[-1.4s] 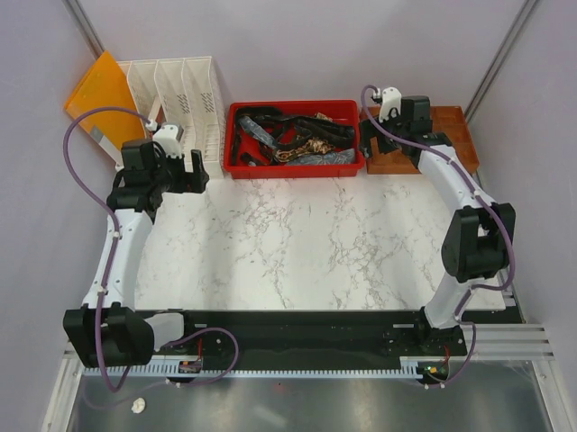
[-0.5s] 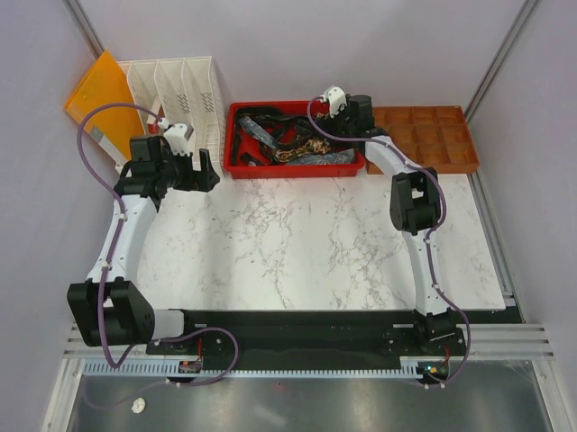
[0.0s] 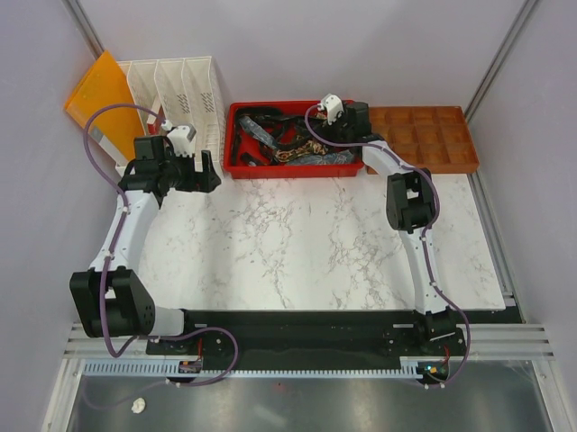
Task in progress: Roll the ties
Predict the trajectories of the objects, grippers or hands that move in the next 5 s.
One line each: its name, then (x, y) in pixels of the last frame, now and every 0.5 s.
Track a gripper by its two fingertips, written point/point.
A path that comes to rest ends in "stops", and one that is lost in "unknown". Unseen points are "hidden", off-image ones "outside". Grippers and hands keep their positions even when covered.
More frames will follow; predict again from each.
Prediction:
dark brown patterned tie: (316, 129) (311, 114) (306, 100) (292, 99) (277, 194) (295, 244) (299, 244) (299, 244) (299, 241) (305, 236) (311, 232)
robot's left gripper: (194, 178)/(220, 180) (192, 178)/(218, 180) (188, 174)/(215, 176) (189, 162)/(216, 166) (191, 175)/(215, 185) (218, 214)/(229, 239) (238, 227)/(241, 251) (243, 223)/(244, 246) (243, 228)/(243, 241) (233, 228)/(233, 228) (209, 223)/(209, 223)
robot's right gripper: (319, 140)/(337, 123) (327, 130)/(327, 130) (323, 105)/(323, 105) (308, 64)/(308, 64) (299, 174)/(299, 173) (320, 231)/(320, 203) (294, 233)/(300, 209) (290, 236)/(296, 215) (292, 233)/(292, 230) (296, 211)/(296, 211) (362, 216)/(362, 216)

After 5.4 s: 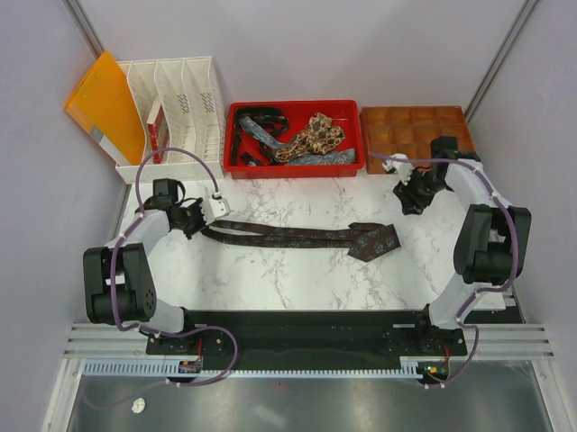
dark brown patterned tie: (314, 239) (314, 239) (314, 239) (321, 237) (331, 237) (334, 238) (332, 238) (331, 235) (330, 233) (329, 230) (331, 228)
robot's left gripper: (207, 224)/(208, 226) (209, 218)/(214, 233) (228, 224)/(230, 237) (224, 229)/(226, 234) (220, 226)/(222, 233) (225, 213)/(229, 239) (230, 231)/(230, 242) (229, 235)/(229, 241) (229, 221)/(229, 245) (231, 227)/(231, 245) (231, 223)/(231, 241)
robot's right gripper: (402, 214)/(408, 202) (344, 225)/(352, 206) (350, 232)/(355, 220) (384, 238)/(385, 231) (429, 229)/(432, 218) (400, 234)/(405, 214) (393, 243)/(397, 225) (392, 233)/(396, 215) (349, 227)/(352, 204) (323, 238)/(324, 222) (324, 231)/(324, 220)

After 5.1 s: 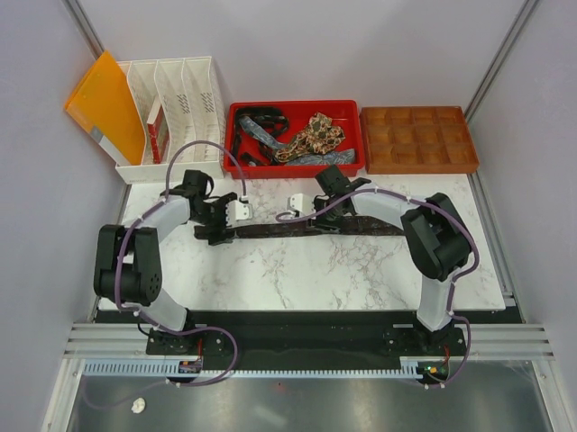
robot's left gripper: (230, 217)/(232, 241) (189, 185)/(203, 210) (187, 180)/(202, 206) (192, 212)/(197, 234) (198, 220)/(199, 242) (201, 219)/(202, 240) (205, 222)/(205, 239) (206, 225)/(205, 238) (205, 226)/(204, 241) (209, 225)/(209, 236) (229, 221)/(228, 228)
robot's right gripper: (325, 232)/(325, 220) (322, 234)/(323, 208) (278, 194)/(289, 168) (256, 235)/(256, 217) (256, 240)/(254, 225) (245, 237)/(246, 225) (232, 230)/(234, 228) (233, 231)/(234, 231) stops

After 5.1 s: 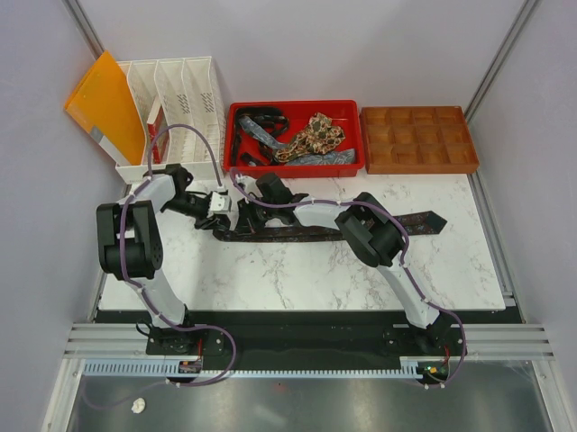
dark brown patterned tie: (337, 231) (339, 232) (339, 232) (342, 232) (351, 231) (364, 230) (370, 229) (372, 229) (377, 227) stops
robot's left gripper: (229, 221)/(228, 228) (234, 224)/(233, 230) (236, 227)/(236, 233) (238, 227)/(237, 233) (250, 230)/(249, 236) (271, 228)/(271, 234) (273, 226)/(272, 233) (275, 226)/(275, 232) (287, 229)/(288, 234) (287, 231)/(287, 237) (284, 231)/(284, 238)
robot's right gripper: (236, 233)/(237, 232) (238, 233)/(239, 232) (238, 221)/(243, 221) (242, 226)/(249, 227) (282, 214)/(289, 214) (342, 200)/(354, 196) (351, 121)/(368, 127) (372, 212)/(385, 201) (385, 226)/(394, 216) (339, 206)/(350, 205) (307, 233)/(313, 235)

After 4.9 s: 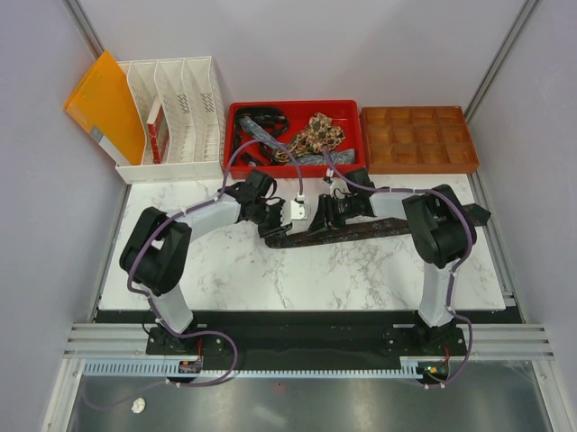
robot's left gripper: (284, 230)/(284, 237) (282, 238)/(281, 246) (282, 234)/(282, 241) (281, 232)/(281, 239) (280, 231)/(281, 239) (281, 229)/(282, 239) (270, 219)/(274, 239) (273, 226)/(279, 246) (274, 227)/(280, 244) (269, 237)/(276, 255) (269, 234)/(274, 253)
robot's right gripper: (308, 233)/(314, 234) (301, 228)/(307, 231) (287, 231)/(292, 233) (285, 229)/(291, 234) (281, 231)/(287, 235) (282, 236)/(282, 236) (284, 238)/(284, 238) (287, 236)/(287, 236) (288, 238)/(288, 238) (290, 241)/(290, 241) (286, 233)/(286, 233)

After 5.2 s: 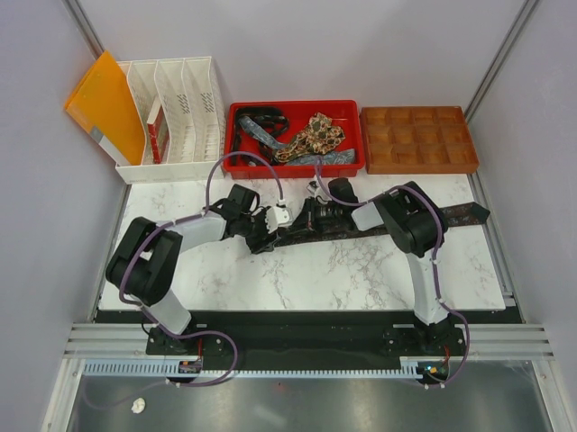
robot's left gripper: (269, 234)/(273, 249) (268, 229)/(273, 248) (274, 231)/(276, 240) (276, 232)/(277, 237) (276, 232)/(277, 236) (276, 231)/(277, 237) (271, 223)/(273, 240) (277, 225)/(278, 232) (282, 228)/(283, 232) stops
robot's right gripper: (287, 233)/(287, 233) (288, 235)/(288, 235) (286, 233)/(286, 233) (287, 229)/(291, 233) (279, 227)/(287, 233) (281, 232)/(281, 232) (285, 235)/(285, 235) (284, 233)/(284, 233) (284, 230)/(285, 232) (285, 223)/(292, 229) (292, 221)/(298, 225)

